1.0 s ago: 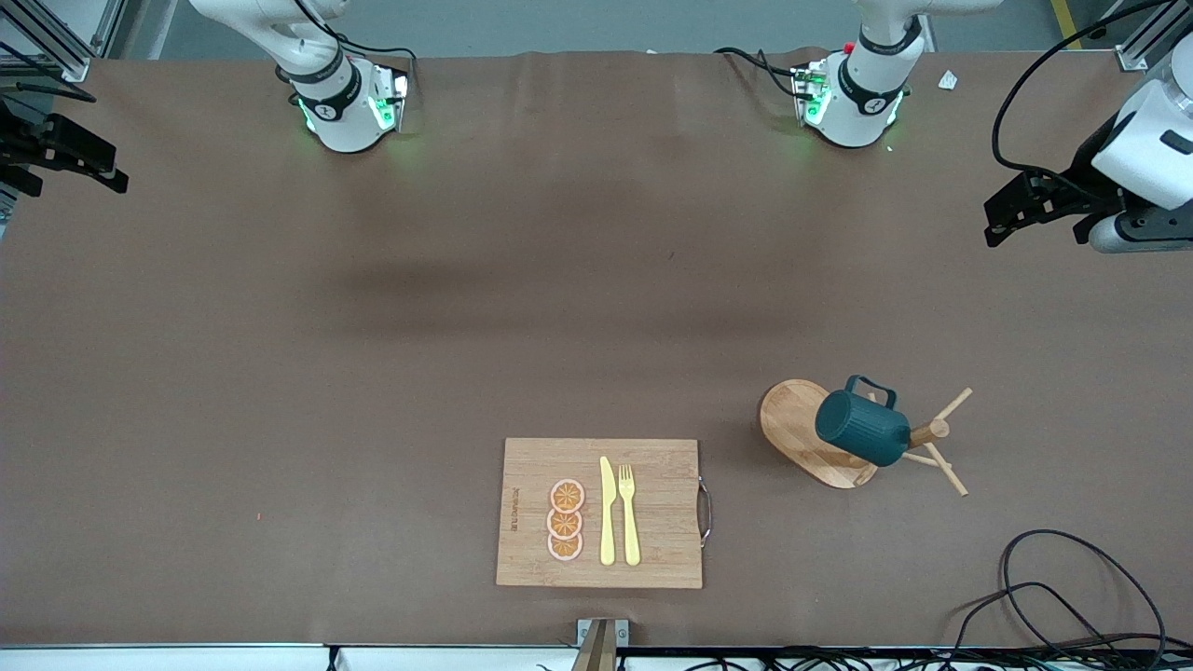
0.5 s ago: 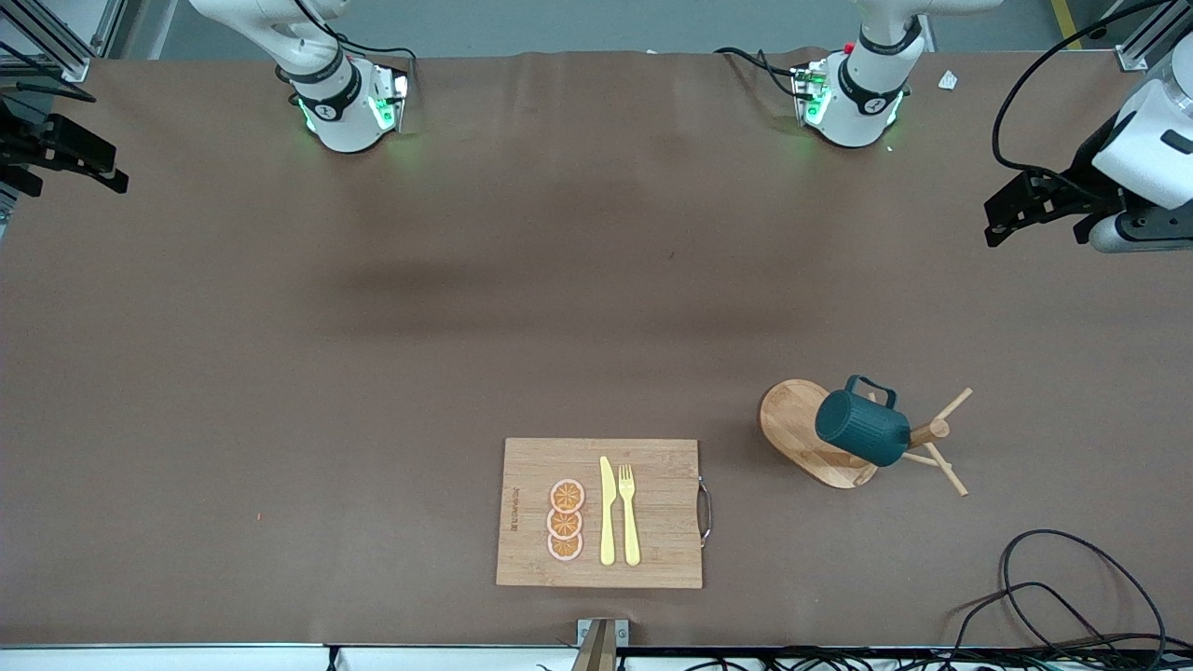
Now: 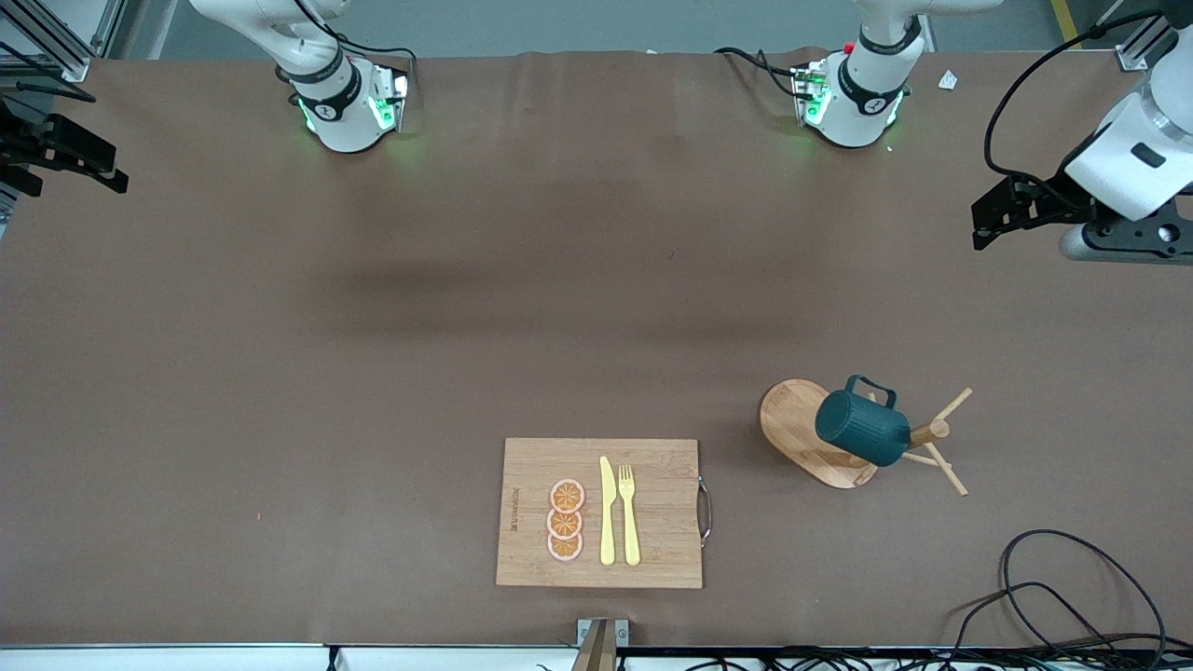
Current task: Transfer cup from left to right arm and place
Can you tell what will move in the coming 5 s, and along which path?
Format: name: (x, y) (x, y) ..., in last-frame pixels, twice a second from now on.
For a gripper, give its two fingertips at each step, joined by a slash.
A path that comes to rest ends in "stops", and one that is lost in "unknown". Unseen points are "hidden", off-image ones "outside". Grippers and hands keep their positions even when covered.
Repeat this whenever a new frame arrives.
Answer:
robot's left gripper: (979, 243)/(1061, 247) (956, 276)/(1034, 282) (917, 301)/(985, 340) (897, 343)/(932, 404) (894, 366)/(905, 431) (887, 385)/(890, 448) (890, 397)/(891, 459) (886, 401)/(887, 462) (887, 405)/(888, 465) (882, 405)/(883, 465) (873, 406)/(874, 464)

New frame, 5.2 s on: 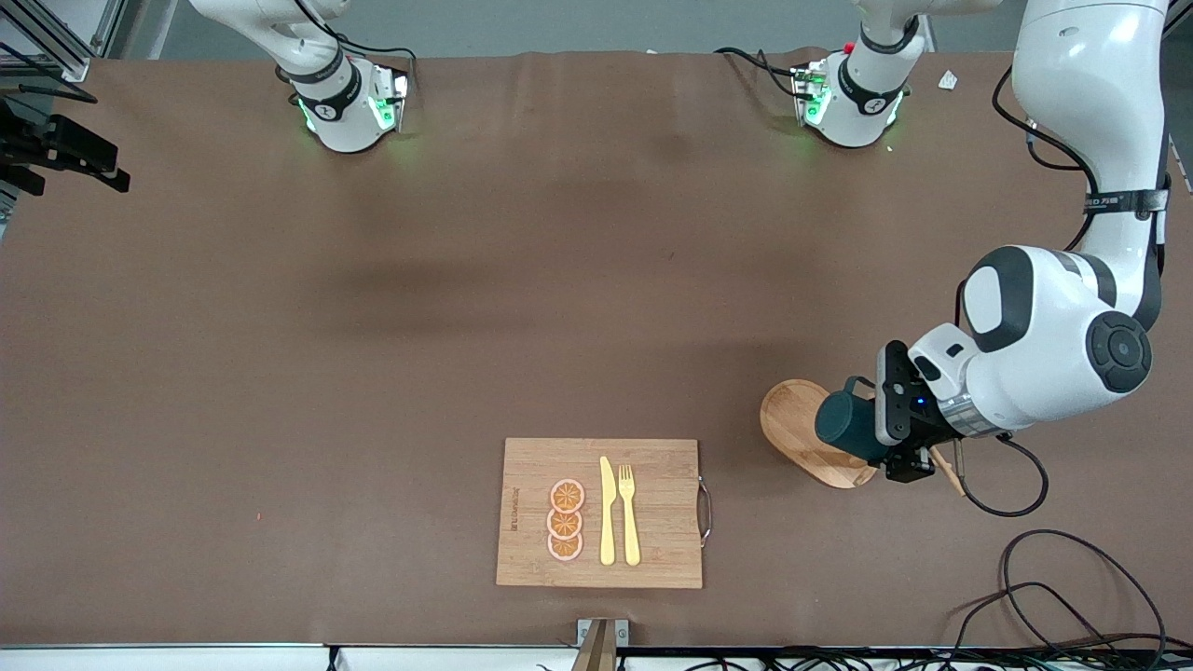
dark teal mug: (861, 425) (853, 425) (844, 424) (805, 403) (762, 379) (694, 340) (625, 301) (603, 291) (599, 287) stops
robot's left gripper: (872, 408)/(872, 463) (869, 410)/(868, 462) (859, 410)/(856, 462) (838, 389)/(835, 443) (791, 364)/(775, 414) (710, 328)/(683, 371) (633, 284)/(602, 316) (621, 286)/(587, 309) (617, 276)/(585, 297) (610, 277)/(578, 298) (606, 273)/(574, 293)

